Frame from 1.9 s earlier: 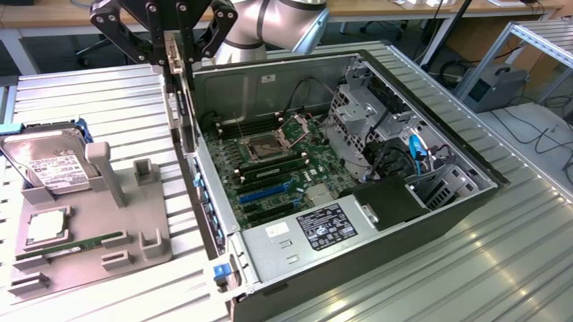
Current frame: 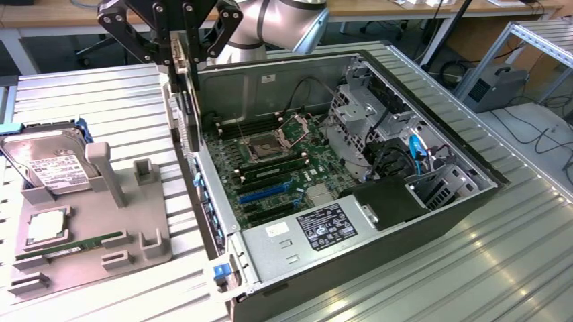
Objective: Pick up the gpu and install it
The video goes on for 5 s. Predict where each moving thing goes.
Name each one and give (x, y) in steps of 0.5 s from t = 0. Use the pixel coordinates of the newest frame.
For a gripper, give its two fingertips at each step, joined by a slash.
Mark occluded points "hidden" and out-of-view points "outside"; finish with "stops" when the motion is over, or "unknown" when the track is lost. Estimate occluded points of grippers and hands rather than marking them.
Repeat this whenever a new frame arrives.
graphics card: (185, 102) (187, 102) (190, 103) (192, 103) (194, 104) (201, 105) (209, 107) (216, 109) (226, 112) (232, 113) (234, 114)
gripper: (193, 85)/(178, 87) (195, 86)/(180, 87) (196, 85)/(181, 87) (198, 86)/(183, 87) (199, 86)/(184, 87) (200, 86)/(186, 87) (212, 90)/(198, 91) (217, 93)/(204, 95) (229, 96)/(216, 98) (234, 98)/(222, 99) (236, 98)/(223, 99)

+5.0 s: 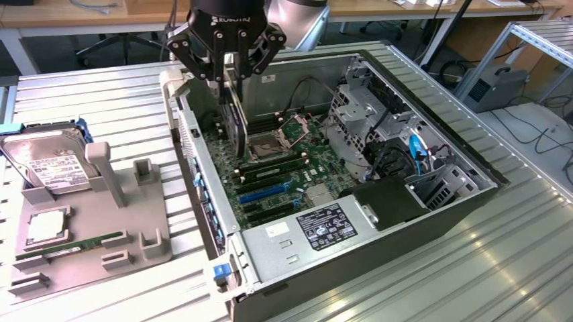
graphics card: (234, 114) (236, 114) (238, 115) (240, 115) (242, 116) (244, 117) (245, 117) (247, 117) stops
gripper: (236, 98)/(223, 99) (238, 98)/(225, 100) (240, 99)/(227, 100) (241, 99)/(229, 100) (243, 99)/(231, 101) (245, 100)/(233, 101) (247, 100)/(235, 102) (249, 101)/(237, 102) (250, 101)/(239, 103) stops

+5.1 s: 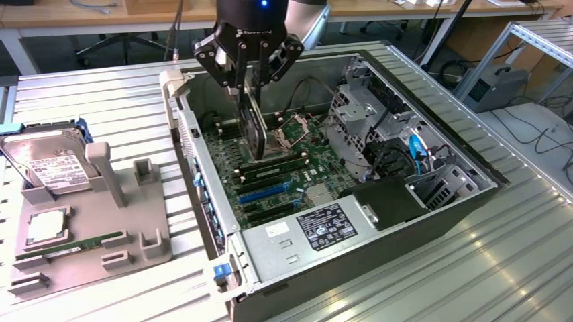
graphics card: (252, 119) (253, 119) (254, 120) (256, 120) (257, 121) (260, 121) (262, 122) (264, 123) (266, 123) stops
gripper: (253, 103)/(242, 105) (255, 104)/(243, 106) (256, 105)/(245, 107) (258, 106)/(246, 108) (259, 107)/(248, 108) (261, 108)/(250, 109) (263, 108)/(252, 110) (265, 109)/(254, 111) (267, 110)/(256, 111) stops

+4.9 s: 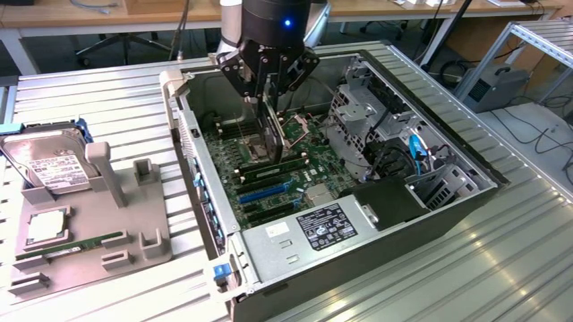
graphics card: (269, 124) (271, 125) (273, 125) (275, 126) (277, 126) (279, 127) (280, 127) (282, 127) (284, 128) stops
gripper: (270, 111)/(259, 112) (271, 111)/(261, 113) (273, 112)/(262, 114) (275, 113)/(265, 115) (277, 114)/(266, 115) (278, 114)/(268, 116) (280, 115)/(269, 117) (281, 115)/(271, 117) (283, 116)/(273, 118) (285, 117)/(275, 118) (287, 117)/(277, 118)

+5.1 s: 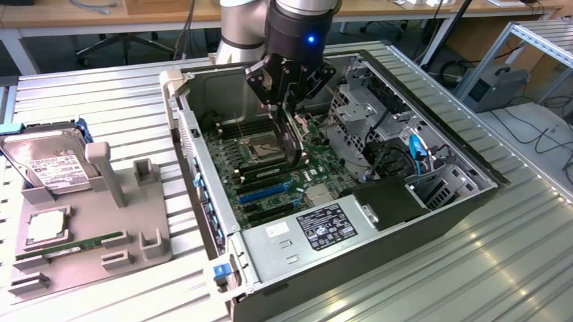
graphics card: (288, 129) (290, 129) (291, 130) (293, 130) (295, 131) (297, 131) (298, 131) stops
gripper: (288, 117)/(278, 118) (290, 117)/(280, 118) (291, 117)/(282, 118) (293, 117)/(283, 118) (295, 117)/(285, 118) (296, 117)/(287, 119) (298, 117)/(289, 119) (299, 118)/(290, 119) stops

